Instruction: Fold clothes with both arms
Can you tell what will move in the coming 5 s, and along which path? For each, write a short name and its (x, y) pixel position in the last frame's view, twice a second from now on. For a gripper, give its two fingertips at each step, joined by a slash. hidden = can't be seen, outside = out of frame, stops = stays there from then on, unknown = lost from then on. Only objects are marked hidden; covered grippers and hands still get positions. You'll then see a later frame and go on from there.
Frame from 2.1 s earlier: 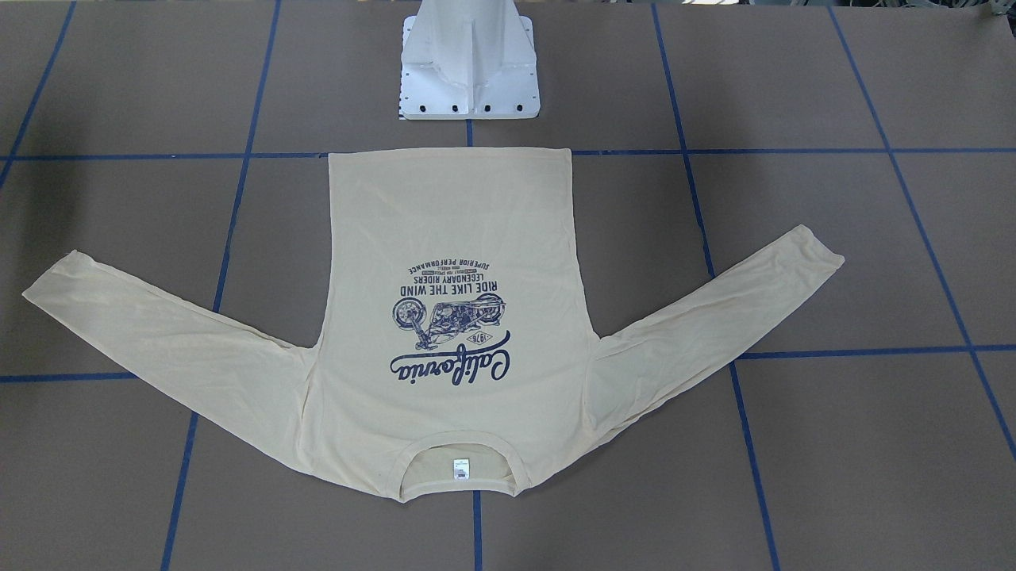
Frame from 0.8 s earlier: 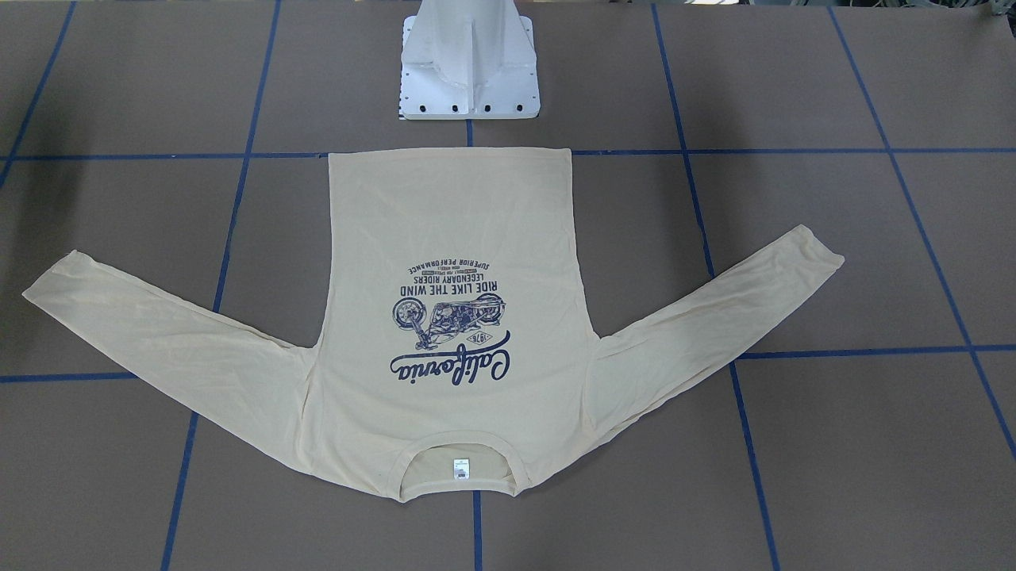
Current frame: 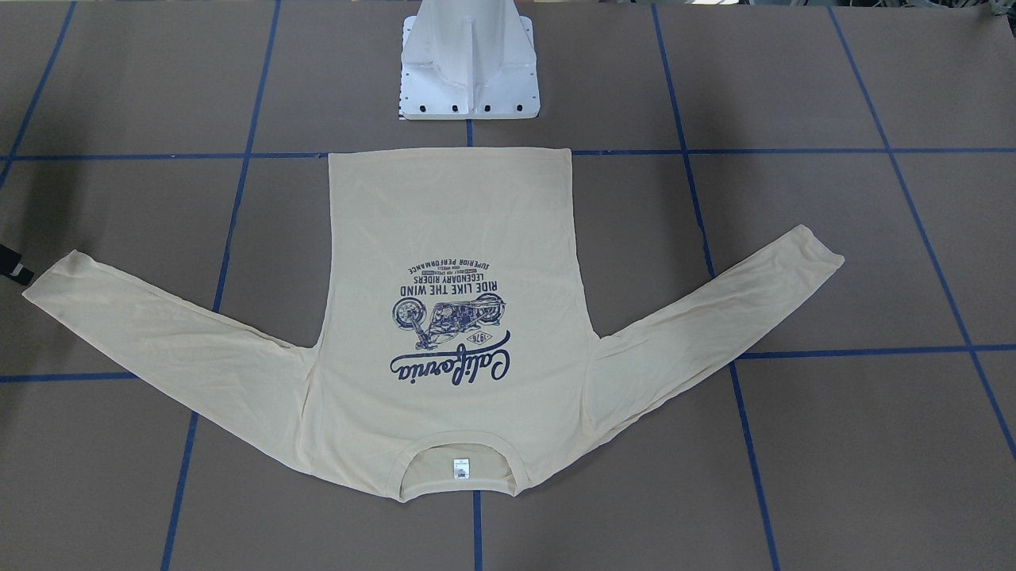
cream long-sleeve printed shirt: (444, 328) (444, 328) (444, 328) (444, 328) (444, 328) (444, 328) (444, 328) (449, 330) (465, 331) (482, 331) (490, 329)
robot's right gripper: (28, 280)/outside (48, 285)/(2, 278) (51, 299)/(10, 288) (48, 306)/(8, 294) (51, 305)/(12, 294) (49, 303)/(18, 294) (38, 296)/(37, 296) (71, 300)/(70, 300) (199, 333)/(198, 333) (370, 326)/(368, 325) (498, 324)/(497, 324)

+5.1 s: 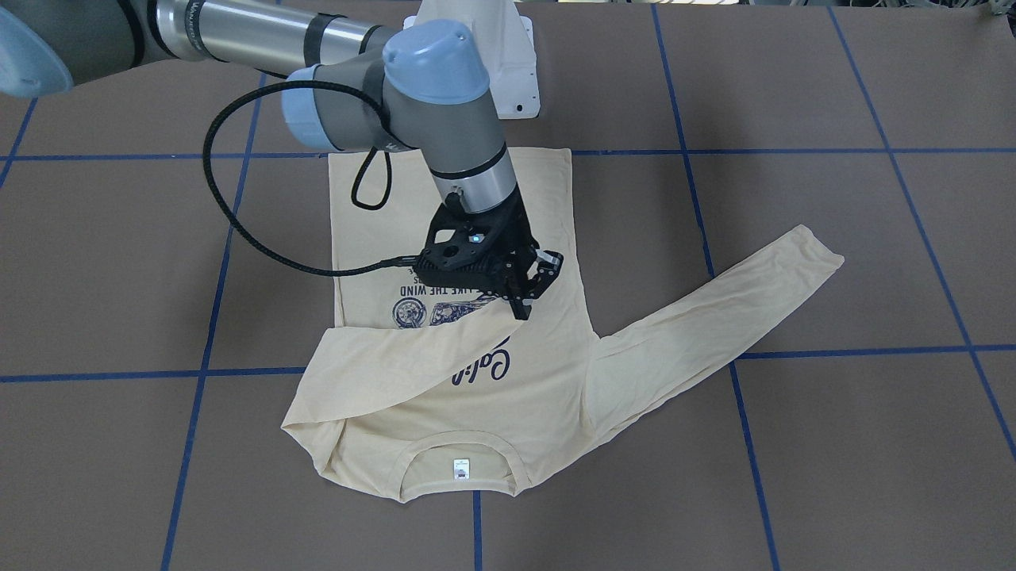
robot's left gripper: outside outside outside outside/(965, 191) (928, 246)/(876, 231) (896, 260)/(856, 250) (872, 264)/(841, 255) (859, 271)/(828, 262) (849, 269)/(824, 262) (821, 251)/(821, 251) (769, 268)/(769, 268)
robot's right gripper: (523, 316)/(522, 316) (566, 299)/(564, 299) (580, 303)/(578, 303) (623, 299)/(585, 296) (616, 278)/(549, 271) (545, 269)/(482, 262) (514, 264)/(453, 258) (507, 267)/(447, 260) (506, 268)/(446, 261) (506, 267)/(446, 261) (432, 269)/(373, 262)

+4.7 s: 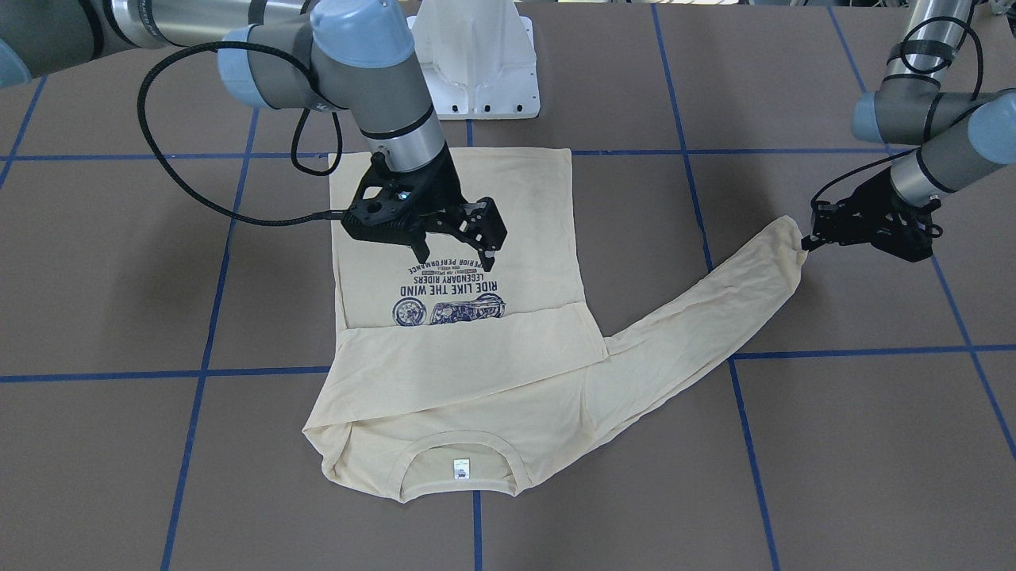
cream long-sleeve printed shirt: (495, 327) (485, 330) (476, 329) (467, 328) stops
robot's left gripper: (804, 248)/(804, 248) (729, 291)/(729, 291) (581, 304)/(581, 304) (438, 301)/(438, 301) (355, 295)/(355, 295) (335, 292)/(332, 291) (352, 291)/(311, 285) (421, 242)/(364, 230) (512, 210)/(464, 193) (539, 216)/(489, 201) (541, 216)/(491, 202)
robot's right gripper: (489, 268)/(429, 261) (377, 275)/(318, 268) (265, 298)/(204, 290) (190, 308)/(125, 302) (147, 316)/(80, 311) (131, 321)/(63, 315) (136, 319)/(69, 311) (252, 279)/(201, 265) (347, 211)/(308, 194) (351, 168)/(320, 151) (352, 162)/(325, 147)

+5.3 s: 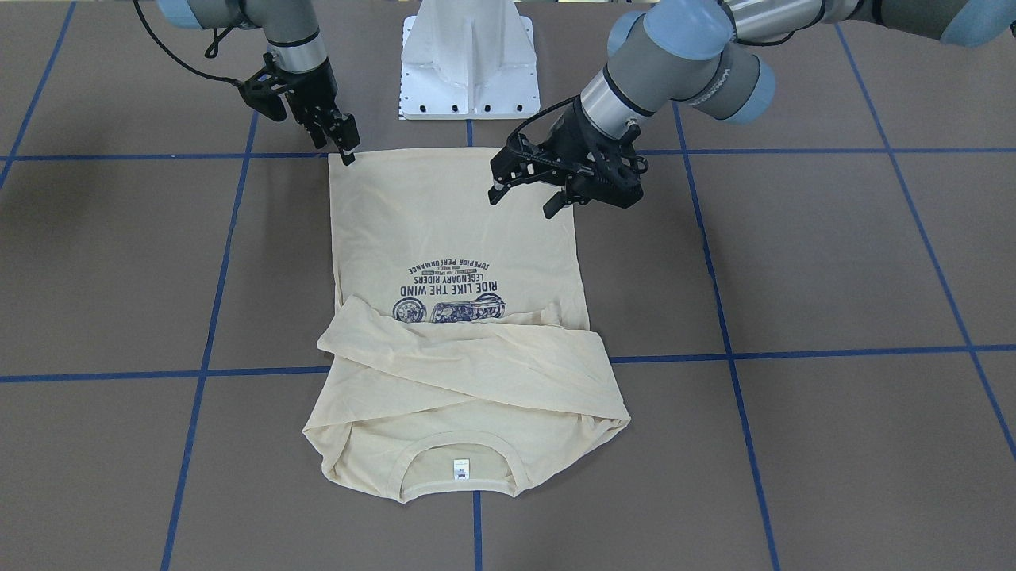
cream long-sleeve printed shirt: (460, 327) (460, 327) (460, 327) (460, 327) (460, 327) (460, 327) (460, 327) (460, 327) (460, 325) (461, 321) (462, 297)
robot's left gripper: (543, 216)/(492, 202) (544, 217)/(493, 203) (549, 215)/(499, 202) (570, 185)/(525, 177) (575, 160)/(536, 162) (572, 147)/(542, 154) (573, 148)/(546, 155) (574, 149)/(550, 156) (570, 152)/(554, 157) (570, 143)/(569, 143) (564, 101)/(564, 101)
robot's right gripper: (349, 164)/(322, 148) (344, 167)/(322, 154) (336, 158)/(335, 157) (335, 149)/(334, 149) (335, 148)/(335, 148) (337, 147)/(337, 147) (337, 148)/(337, 147) (337, 148)/(336, 148) (336, 148)/(336, 148) (337, 147)/(336, 147) (335, 116)/(334, 116)

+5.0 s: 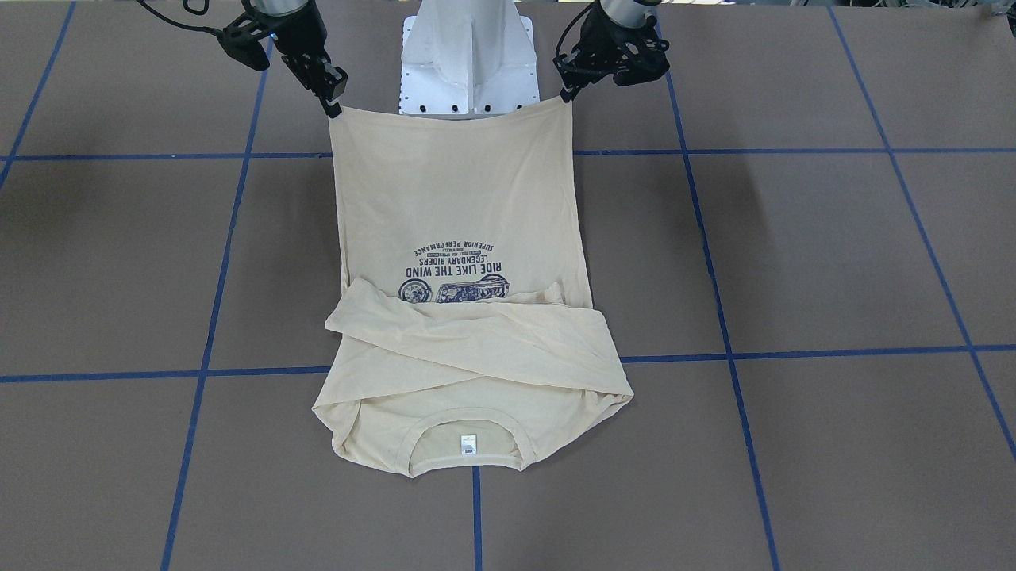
cream long-sleeve printed shirt: (462, 297) (465, 324) (467, 346) (468, 355) (470, 365) stops
robot's left gripper: (564, 101)/(564, 101) (562, 146)/(561, 146) (581, 244)/(581, 244) (603, 296)/(602, 296) (610, 355)/(609, 356) (623, 387)/(623, 388) (625, 399)/(623, 399) (631, 401)/(620, 404) (655, 403)/(638, 407) (669, 401)/(652, 405) (673, 399)/(656, 404)
robot's right gripper: (335, 116)/(334, 116) (340, 164)/(339, 164) (319, 277)/(318, 276) (308, 360)/(307, 359) (315, 409)/(314, 409) (314, 427)/(313, 426) (317, 432)/(315, 431) (337, 444)/(307, 425) (349, 402)/(305, 370) (359, 301)/(326, 275) (364, 295)/(336, 269)

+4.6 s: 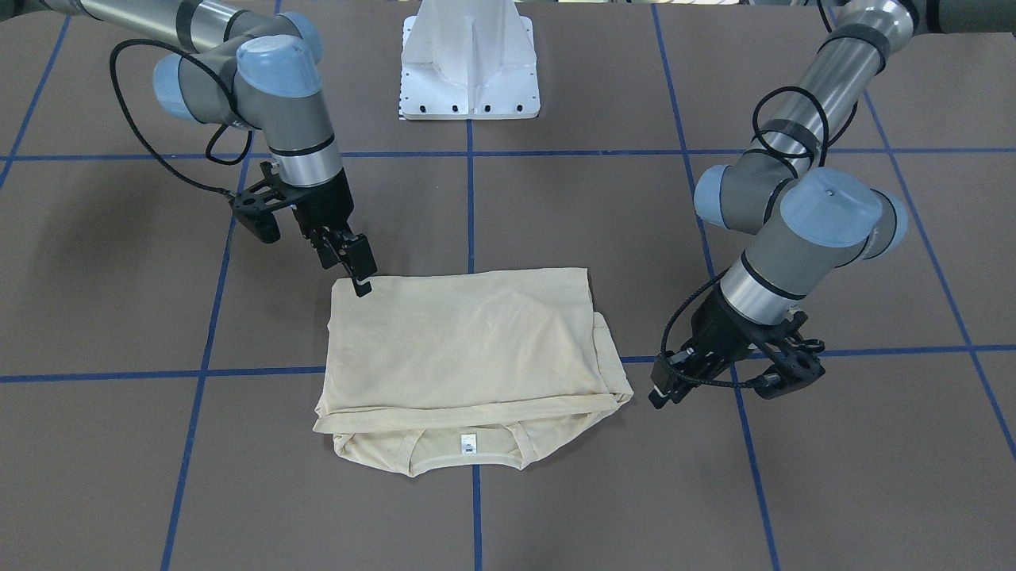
cream long-sleeve printed shirt: (470, 370) (470, 370) (470, 370) (459, 346) (438, 298) (416, 251) (415, 246) stops
robot's left gripper: (670, 400)/(653, 405) (673, 399)/(655, 404) (673, 399)/(655, 404) (673, 399)/(655, 404) (669, 393)/(650, 398) (660, 362)/(641, 366) (625, 313)/(604, 317) (586, 267)/(563, 273) (564, 246)/(541, 252) (563, 243)/(542, 250) (552, 245)/(552, 245)
robot's right gripper: (363, 295)/(331, 269) (364, 297)/(337, 271) (360, 300)/(335, 275) (350, 293)/(346, 289) (346, 239)/(345, 239) (374, 125)/(373, 124) (383, 96)/(360, 84) (371, 114)/(336, 94) (369, 167)/(333, 143) stops

